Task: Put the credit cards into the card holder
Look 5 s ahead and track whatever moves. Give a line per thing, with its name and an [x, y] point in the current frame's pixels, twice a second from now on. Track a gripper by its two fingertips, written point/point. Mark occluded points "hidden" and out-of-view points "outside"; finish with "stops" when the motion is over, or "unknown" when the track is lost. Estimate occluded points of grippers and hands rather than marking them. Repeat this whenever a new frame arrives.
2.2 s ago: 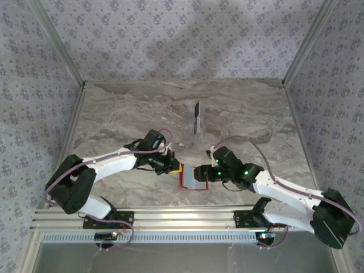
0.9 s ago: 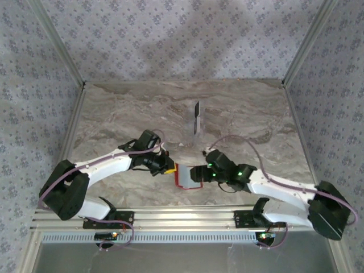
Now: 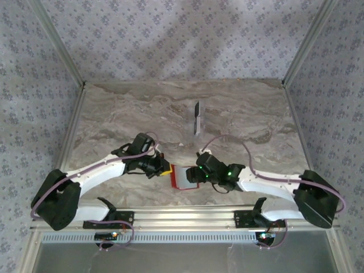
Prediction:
clear card stand: [197, 121] [197, 121] [197, 121] [197, 121] [197, 121] [197, 121] [198, 121] [201, 122] [202, 122] stops
robot's left gripper: [171, 171]/[171, 171] [170, 171]/[170, 171] [170, 171]/[170, 170] [168, 172]/[170, 170] [159, 172]/[164, 170] [156, 173]/[162, 170] [156, 174]/[161, 172] stops
robot's right gripper: [189, 173]/[203, 170] [179, 185]/[191, 176] [179, 183]/[191, 173] [189, 173]/[204, 167] [194, 153]/[209, 151] [196, 124]/[212, 124] [195, 126]/[213, 122] [201, 125]/[217, 118] [205, 125]/[217, 119] [208, 124]/[214, 121] [209, 122]/[210, 122]

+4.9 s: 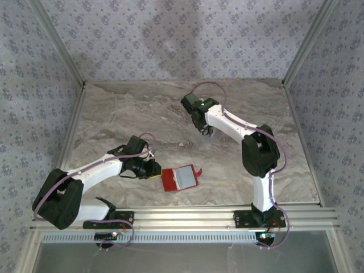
black VIP card: hidden hidden [196, 137] [188, 156] [185, 142] [180, 132] [176, 128] [173, 129] [172, 136] [176, 166] [177, 174]
robot's left gripper: [159, 175]/[161, 174] [159, 175]/[161, 174] [162, 167]/[165, 167] [159, 159]/[169, 155] [165, 137]/[172, 134] [170, 127]/[173, 125] [174, 127]/[175, 126] [170, 131]/[172, 130] [170, 133]/[170, 133] [175, 171]/[176, 171] [174, 176]/[174, 176]
robot's right gripper: [209, 123]/[211, 122] [207, 123]/[207, 123] [201, 128]/[201, 128] [190, 161]/[190, 161] [189, 141]/[189, 141] [185, 129]/[185, 129] [182, 127]/[182, 127] [179, 129]/[179, 129] [180, 136]/[183, 137] [195, 178]/[205, 178] [202, 182]/[206, 182]

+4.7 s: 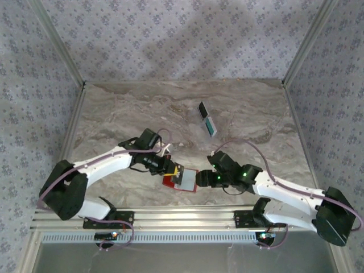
robot's right gripper: [197, 180]/[208, 180] [202, 181]/[205, 181] [203, 181]/[203, 181] [203, 182]/[205, 182] [200, 184]/[205, 184] [194, 183]/[201, 183] stops

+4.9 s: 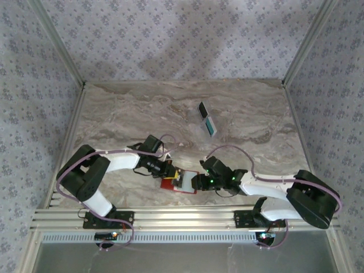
red card holder: [180, 180] [180, 180] [180, 180] [179, 180] [179, 180] [179, 180] [179, 180] [178, 180] [175, 179] [171, 177] [171, 177]
black VIP card: [178, 177] [178, 177] [179, 176] [178, 177] [178, 179] [178, 180] [178, 180] [177, 179] [173, 178] [169, 177] [169, 177]
robot's left gripper: [176, 177]/[176, 177] [177, 175]/[177, 175] [177, 176]/[177, 176] [175, 178]/[175, 178] [175, 179]/[175, 179] [176, 179]/[176, 179] [177, 179]/[177, 179] [178, 178]/[178, 178] [176, 178]/[179, 177] [166, 177]/[177, 174] [152, 170]/[163, 166]
robot's right gripper: [192, 183]/[198, 183] [192, 183]/[198, 183] [192, 183]/[198, 183] [192, 183]/[198, 183] [192, 183]/[198, 183] [192, 183]/[198, 183] [191, 183]/[198, 183] [191, 182]/[199, 182] [193, 180]/[201, 180] [193, 178]/[202, 177] [182, 175]/[198, 173]

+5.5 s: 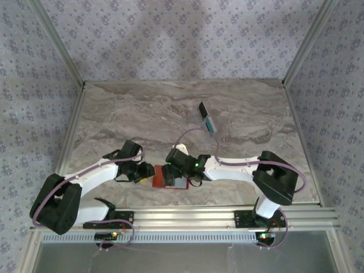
black VIP card: [169, 177] [174, 177] [176, 178] stops
robot's left gripper: [147, 178]/[154, 175] [154, 177]/[159, 175] [158, 177]/[163, 174] [157, 178]/[162, 175] [159, 177]/[164, 174] [160, 177]/[163, 175] [163, 176]/[163, 176] stops
robot's right gripper: [167, 170]/[186, 165] [165, 170]/[184, 165] [167, 169]/[183, 166] [170, 168]/[183, 166] [169, 168]/[182, 166] [170, 168]/[181, 166] [168, 169]/[181, 166] [168, 174]/[186, 168] [170, 177]/[188, 170] [173, 176]/[191, 170] [175, 175]/[194, 170]

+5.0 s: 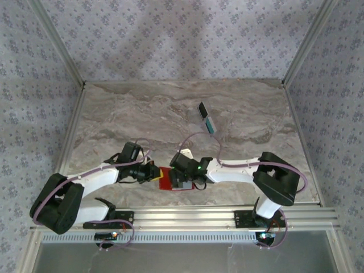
robot's right gripper: [174, 175]/[193, 170] [172, 176]/[191, 170] [179, 177]/[198, 170] [173, 176]/[192, 170] [177, 176]/[196, 171] [177, 177]/[196, 171] [179, 178]/[194, 173] [181, 183]/[190, 181] stops

